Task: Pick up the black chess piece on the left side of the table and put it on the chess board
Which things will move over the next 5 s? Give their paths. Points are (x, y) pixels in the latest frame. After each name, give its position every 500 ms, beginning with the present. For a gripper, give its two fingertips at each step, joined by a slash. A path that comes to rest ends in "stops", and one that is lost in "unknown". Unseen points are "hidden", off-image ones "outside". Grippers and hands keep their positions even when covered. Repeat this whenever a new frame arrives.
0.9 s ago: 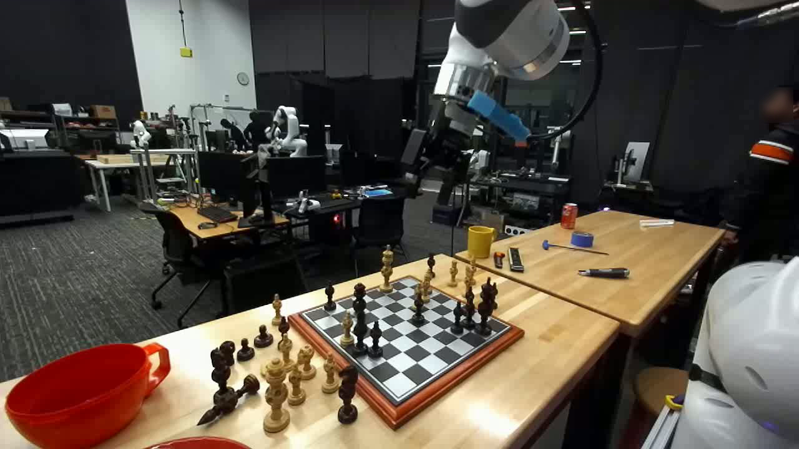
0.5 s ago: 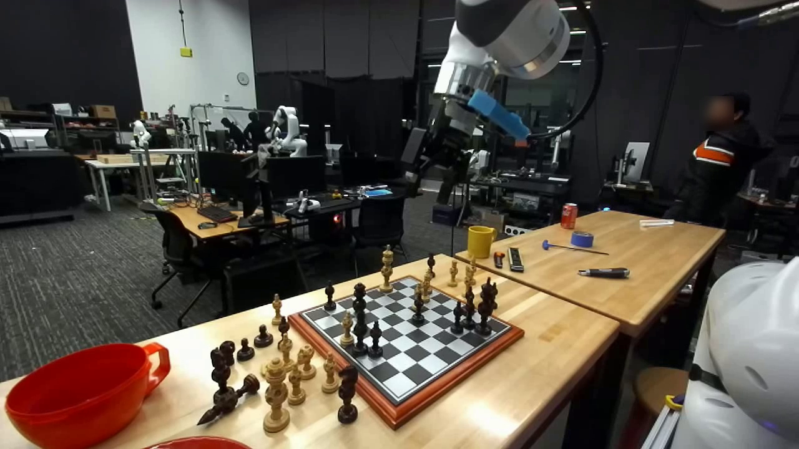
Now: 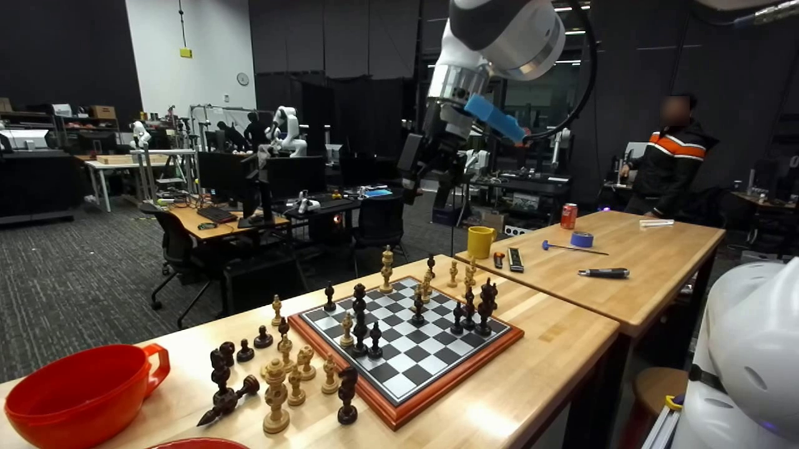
black robot gripper: (407, 202)/(439, 207) (408, 263)/(434, 251) (411, 322)/(430, 292) (388, 343)/(410, 305) (383, 349)/(406, 310) (376, 361)/(398, 320) (356, 378)/(378, 336) (344, 399)/(365, 353) (338, 403)/(355, 362) (339, 394)/(350, 368) (342, 384)/(347, 374)

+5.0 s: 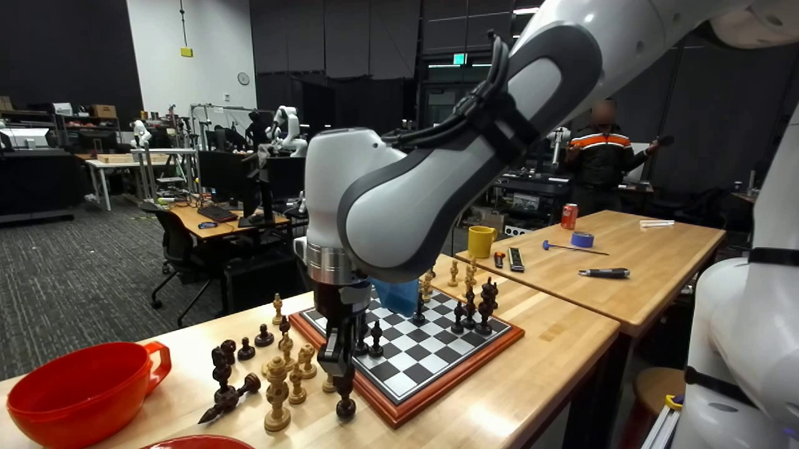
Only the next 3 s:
black chess knight: (346, 390) (356, 331) (380, 311) (409, 311) (411, 327) stops
black robot gripper: (342, 384)/(347, 374) (351, 321)/(358, 314) (375, 301)/(382, 296) (406, 303)/(412, 299) (408, 317)/(415, 313) (397, 328)/(417, 315) (383, 319)/(409, 298)

